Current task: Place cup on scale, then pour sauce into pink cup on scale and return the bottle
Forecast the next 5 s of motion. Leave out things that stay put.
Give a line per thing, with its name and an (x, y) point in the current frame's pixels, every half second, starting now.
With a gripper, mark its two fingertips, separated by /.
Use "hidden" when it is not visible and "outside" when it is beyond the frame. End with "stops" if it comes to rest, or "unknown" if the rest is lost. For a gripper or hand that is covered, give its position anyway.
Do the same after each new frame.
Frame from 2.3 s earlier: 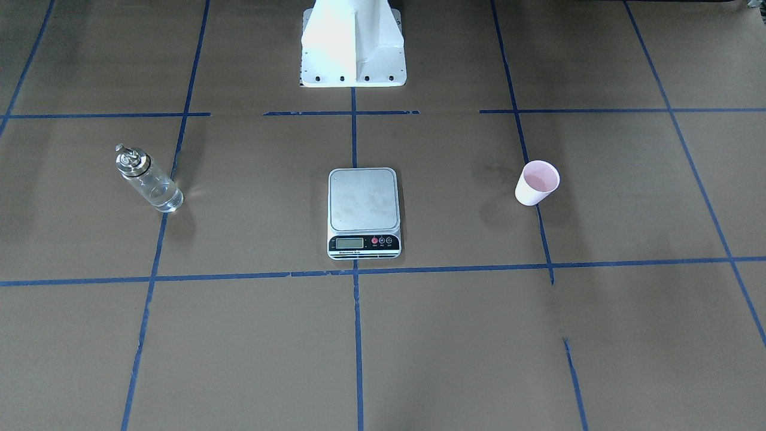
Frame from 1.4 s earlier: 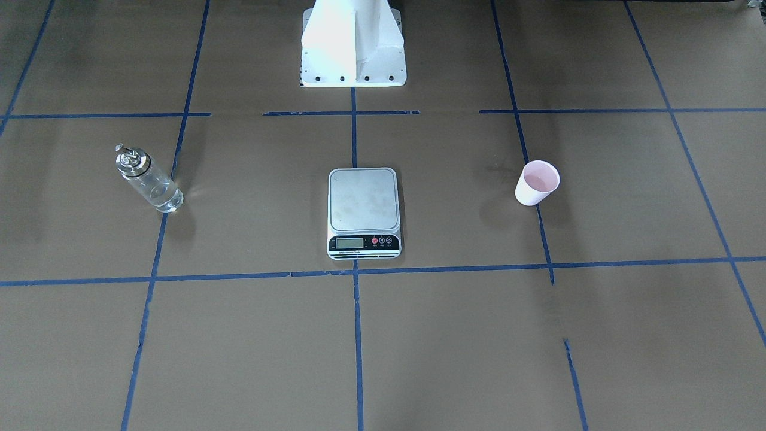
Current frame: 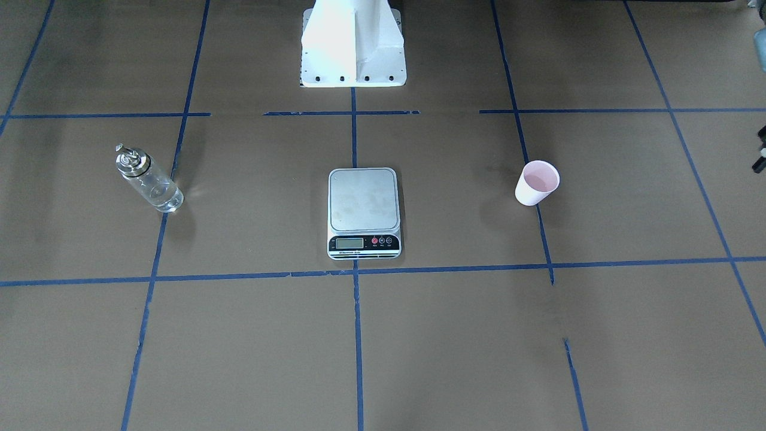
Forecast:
pink cup: (536, 182) (536, 182) (536, 182) (534, 181) (526, 177) (484, 179) (433, 183) (382, 188) (365, 189) stops
right gripper: outside outside outside (541, 173)/(558, 174) (538, 170)/(546, 171) (498, 172)/(503, 173) (448, 177)/(453, 178) (398, 182)/(403, 184) (377, 181)/(398, 184) (374, 175)/(419, 181) (452, 163)/(509, 175)

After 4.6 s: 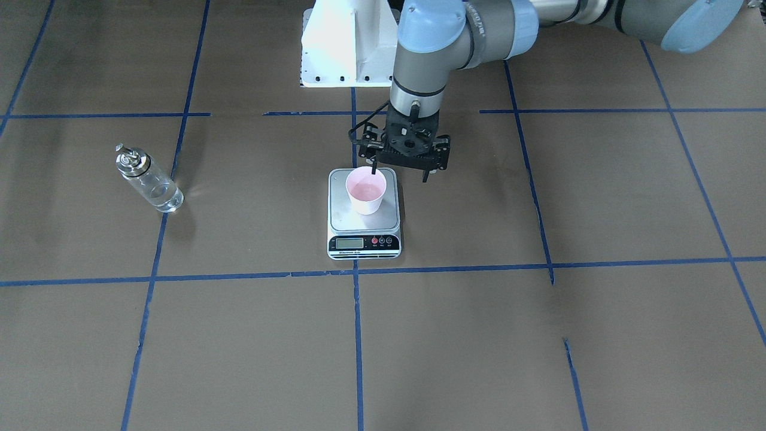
left gripper: outside outside outside outside (100, 141)/(153, 129) (78, 143)/(134, 133) (83, 148)/(141, 141) (93, 156)/(150, 150) (104, 164)/(159, 158) (113, 172)/(167, 166) (118, 178)/(172, 173)
right gripper: (373, 174)/(425, 181) (482, 159)/(540, 173) outside outside outside outside outside outside outside outside outside

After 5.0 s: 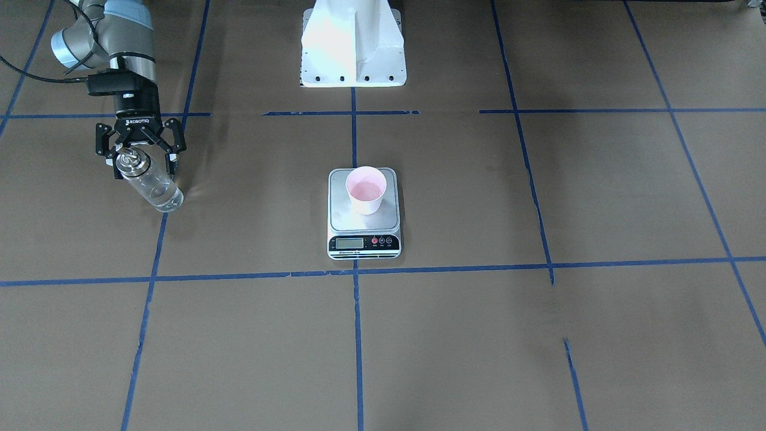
clear glass bottle with metal spout: (150, 180) (150, 180) (155, 179) (163, 178) (171, 177) (188, 181) (212, 187) (235, 192) (250, 194) (264, 196) (276, 197)
left gripper: (119, 178)/(172, 174) (126, 184)/(178, 179) (133, 186)/(183, 182) (142, 186)/(187, 183) (150, 187)/(192, 184) (168, 190)/(209, 188) (191, 195)/(233, 194) (215, 201)/(258, 199) (235, 200)/(271, 203) (256, 199)/(282, 206) (274, 197)/(292, 208)

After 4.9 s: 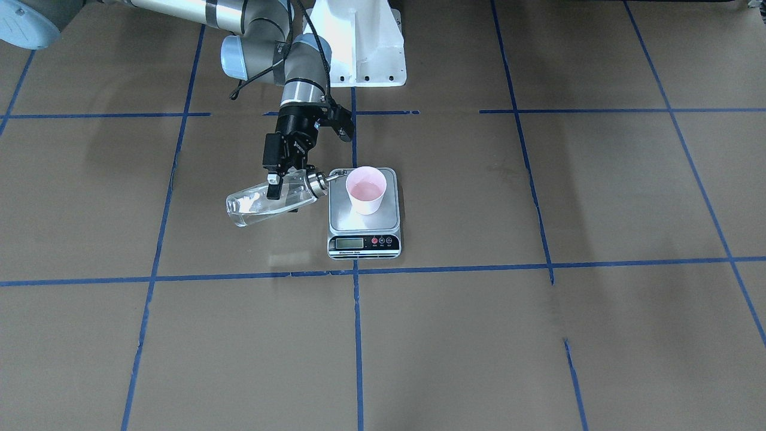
clear glass bottle with metal spout: (275, 198) (277, 193) (278, 189) (280, 184) (281, 182) (281, 180) stops
left gripper: (273, 198)/(292, 208) (277, 192)/(292, 206) (280, 187)/(292, 203) (284, 182)/(292, 200) (287, 180)/(290, 199) (289, 178)/(288, 198) (290, 177)/(288, 198) (290, 177)/(288, 198) (290, 177)/(288, 197) (289, 176)/(291, 196) (288, 176)/(300, 194)

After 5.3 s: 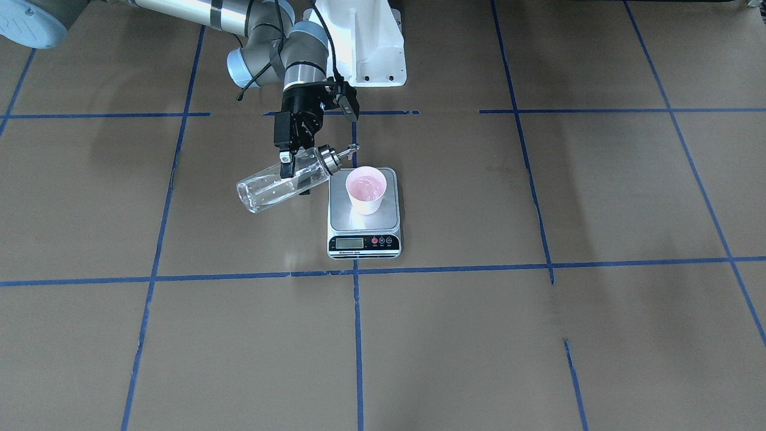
clear glass bottle with metal spout: (288, 178) (286, 184) (284, 189) (271, 195) (231, 203) (190, 208) (162, 207) (165, 203) (168, 199) (171, 199) (174, 202)
left gripper: (287, 176)/(305, 193) (279, 187)/(305, 195) (271, 197)/(304, 198) (254, 207)/(293, 202) (211, 217)/(253, 211) (170, 224)/(213, 217) (142, 222)/(184, 218) (145, 217)/(186, 214) (147, 212)/(188, 210) stops

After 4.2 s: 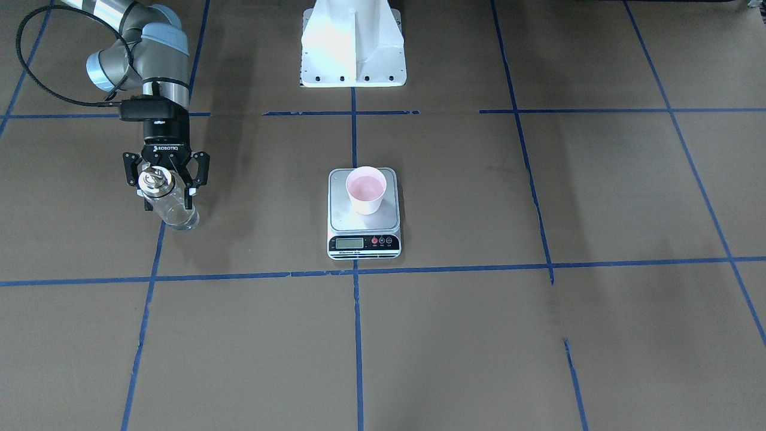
left gripper: (148, 210)/(189, 208) (145, 209)/(191, 208) (141, 208)/(192, 207) (139, 207)/(194, 206) (139, 203)/(194, 201) (140, 193)/(194, 190) (142, 180)/(195, 175) (144, 166)/(196, 161) (104, 173)/(160, 171) (39, 190)/(103, 195) outside

